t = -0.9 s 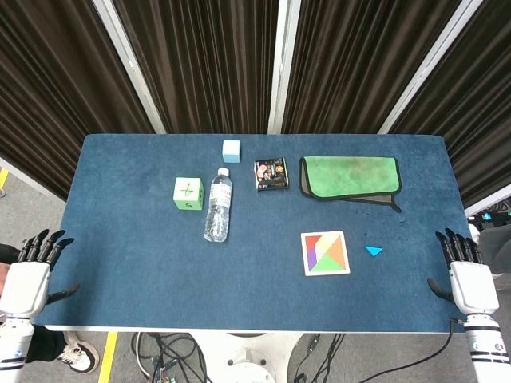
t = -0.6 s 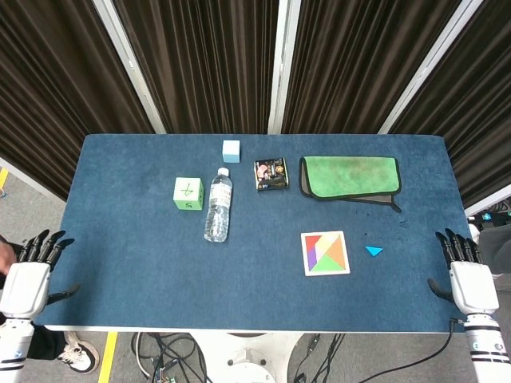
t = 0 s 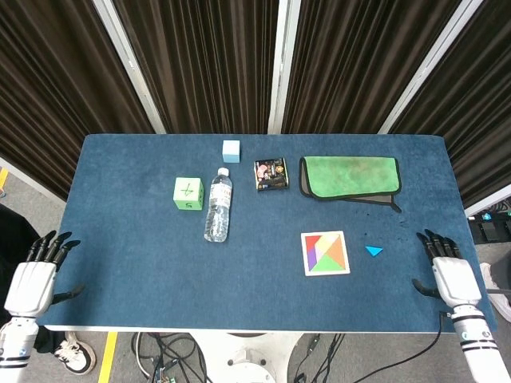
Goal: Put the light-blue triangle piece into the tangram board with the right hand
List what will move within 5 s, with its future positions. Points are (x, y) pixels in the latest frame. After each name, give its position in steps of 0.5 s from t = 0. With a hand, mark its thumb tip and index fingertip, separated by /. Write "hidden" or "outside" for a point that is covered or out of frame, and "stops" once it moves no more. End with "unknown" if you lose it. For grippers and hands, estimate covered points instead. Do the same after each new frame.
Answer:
light-blue triangle piece: (374, 251) (374, 251) (374, 251) (374, 251) (374, 251) (374, 251) (374, 251) (374, 252) (374, 253) (371, 249) (359, 237)
right robot hand: (413, 280)/(418, 234) (391, 266)/(385, 223) (377, 266)/(369, 228) (376, 263)/(371, 236) (375, 262)/(371, 241) (374, 260)/(370, 244) (374, 259)/(371, 246) (374, 259)/(372, 247) (374, 259)/(373, 248) (373, 256)/(370, 244) (362, 245)/(359, 231)

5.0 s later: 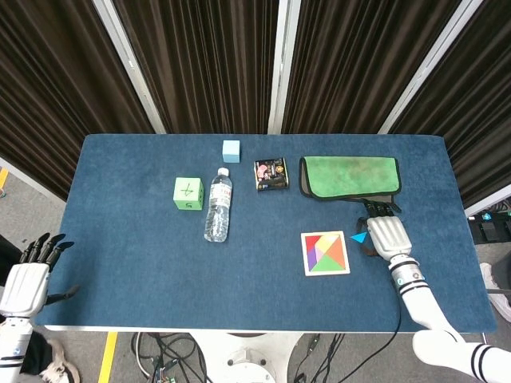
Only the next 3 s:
light-blue triangle piece: (359, 237) (341, 236) (337, 239) (336, 238) (333, 238) stops
left robot hand: (79, 286)/(73, 243) (75, 286)/(69, 243) (73, 287)/(67, 243) (72, 287)/(66, 243) stops
right robot hand: (362, 245)/(359, 231) (343, 244)/(340, 231) (338, 246)/(336, 234) (336, 245)/(336, 234) (333, 245)/(333, 233) stops

